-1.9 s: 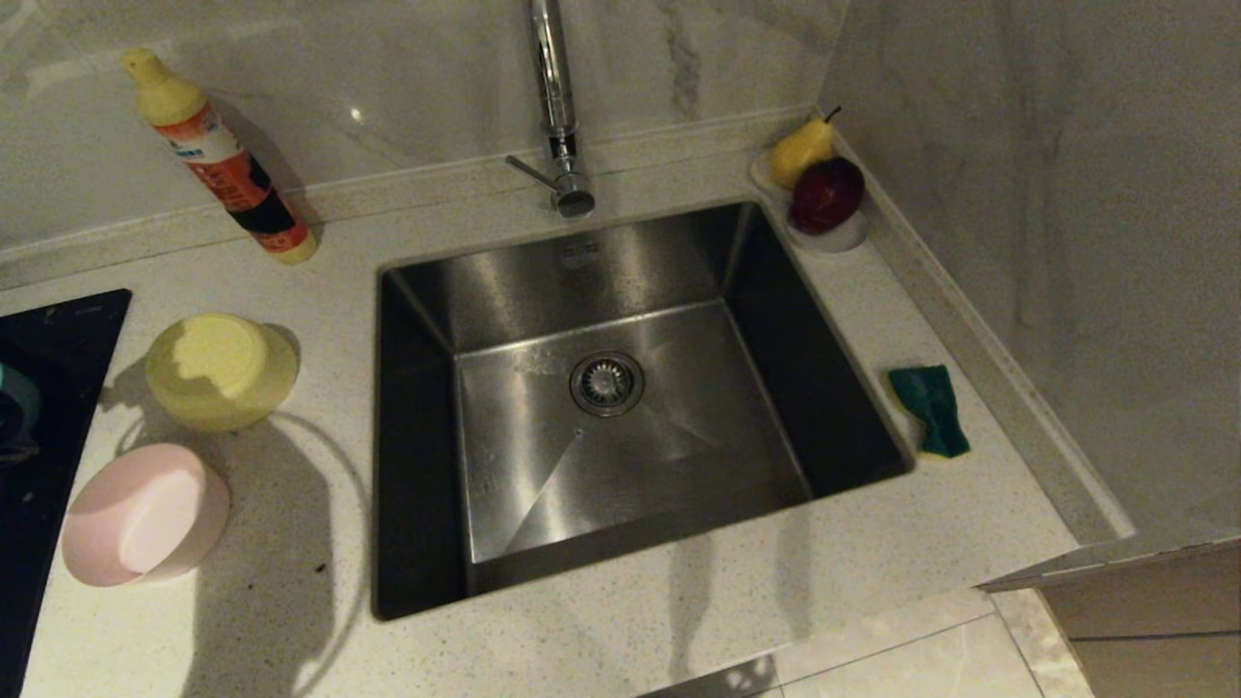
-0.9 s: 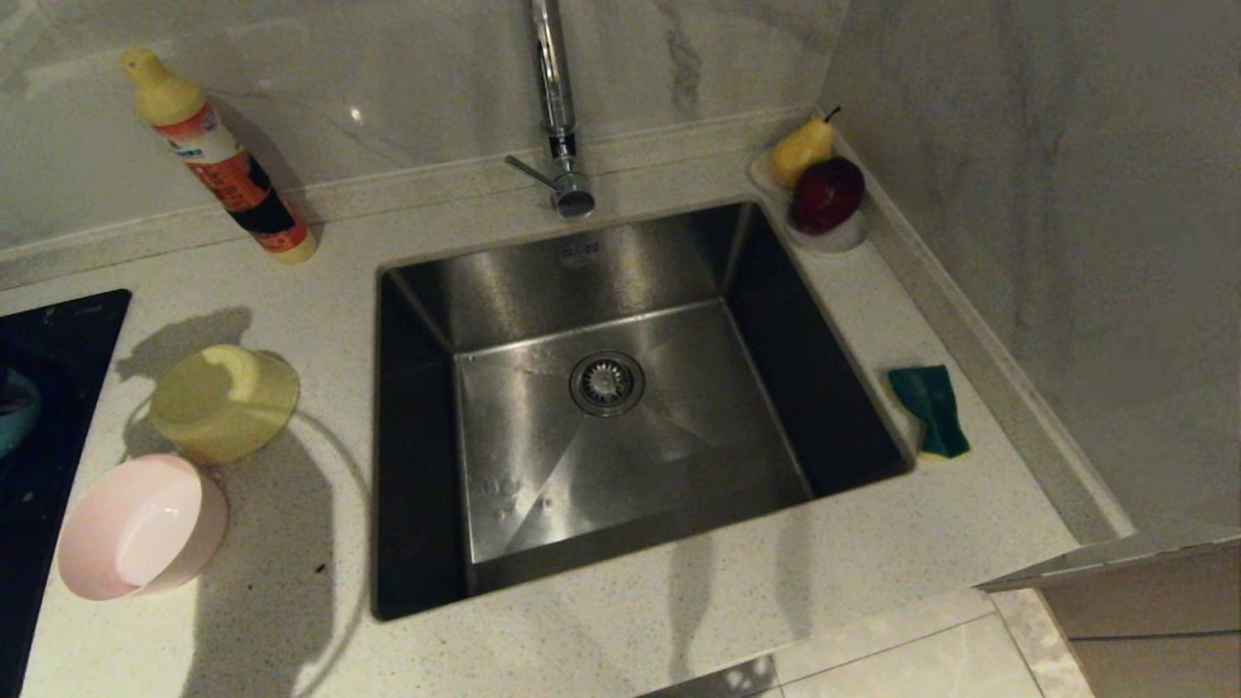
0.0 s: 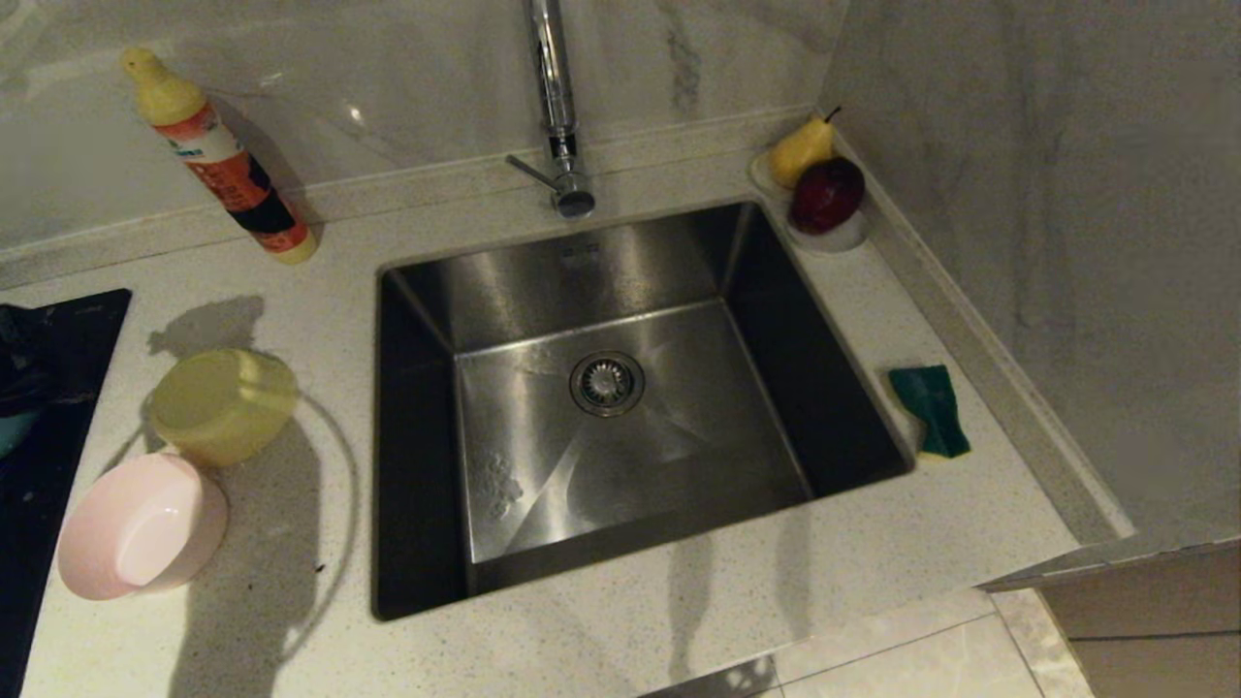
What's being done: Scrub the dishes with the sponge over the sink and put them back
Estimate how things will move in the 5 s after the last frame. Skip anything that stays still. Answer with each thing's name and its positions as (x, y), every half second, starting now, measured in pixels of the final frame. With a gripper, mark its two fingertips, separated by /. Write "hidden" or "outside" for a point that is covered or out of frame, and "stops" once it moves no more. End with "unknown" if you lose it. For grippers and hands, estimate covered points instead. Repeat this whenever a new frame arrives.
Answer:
robot's left gripper: (78, 394)/(80, 393) outside outside outside outside/(3, 383) outside/(11, 366) outside/(15, 355) outside/(35, 367) outside/(27, 400) outside outside

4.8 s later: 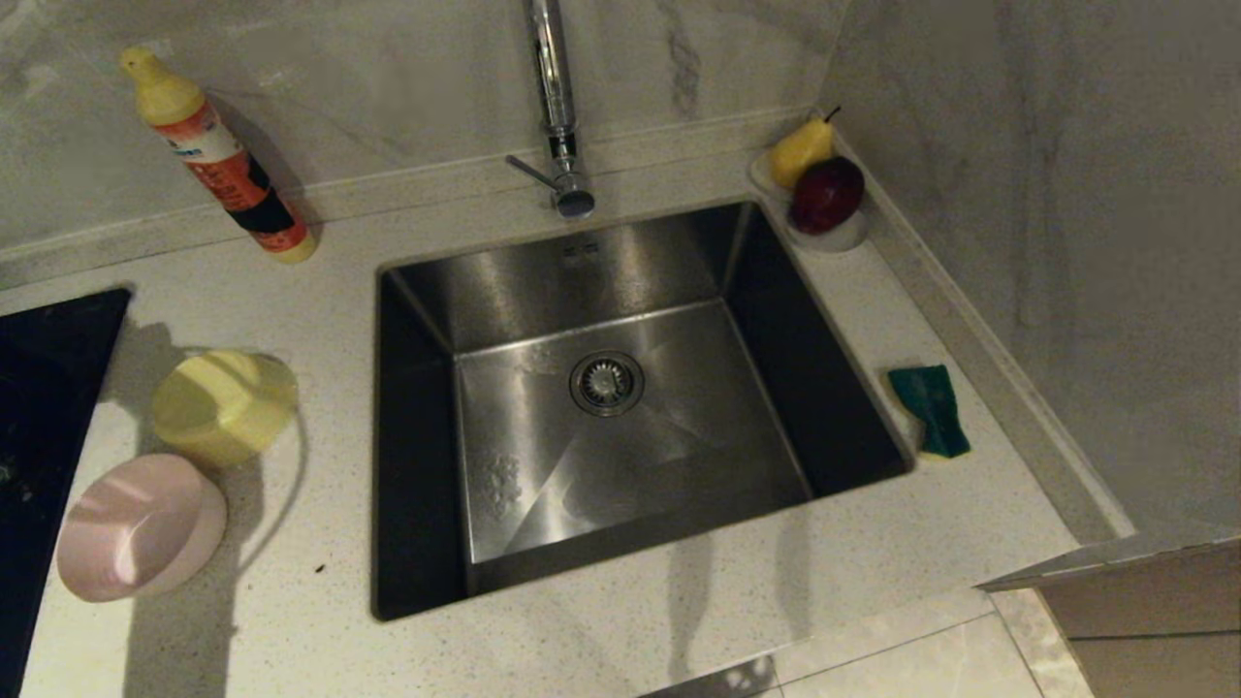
pink bowl: (142, 527) (142, 527) (142, 527) (139, 529) (128, 538) (117, 547) (119, 542) (140, 516) stops
blue bowl: hidden hidden hidden (38, 528) (45, 544) (52, 559) (75, 551) (120, 512) stops
robot's left gripper: outside outside (52, 437)/(54, 436) (97, 496)/(99, 495) (121, 531)/(123, 530) (128, 535)/(130, 534) (115, 540)/(144, 530) (78, 524)/(173, 491) (72, 541)/(186, 482) (101, 478)/(153, 433) (121, 493)/(123, 492)

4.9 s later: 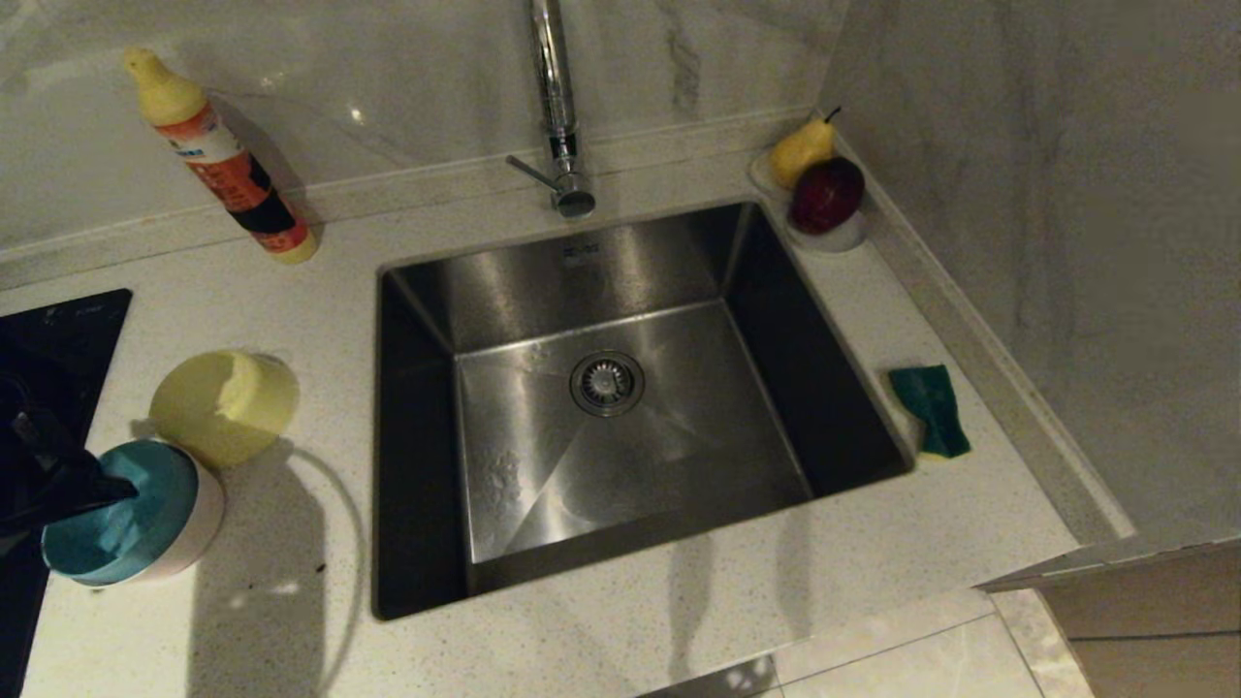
robot's left gripper: (121, 492)/(123, 491) (121, 459)/(122, 458) (137, 383)/(139, 382) (155, 299)/(157, 299) (11, 333)/(13, 332) outside outside outside outside outside outside

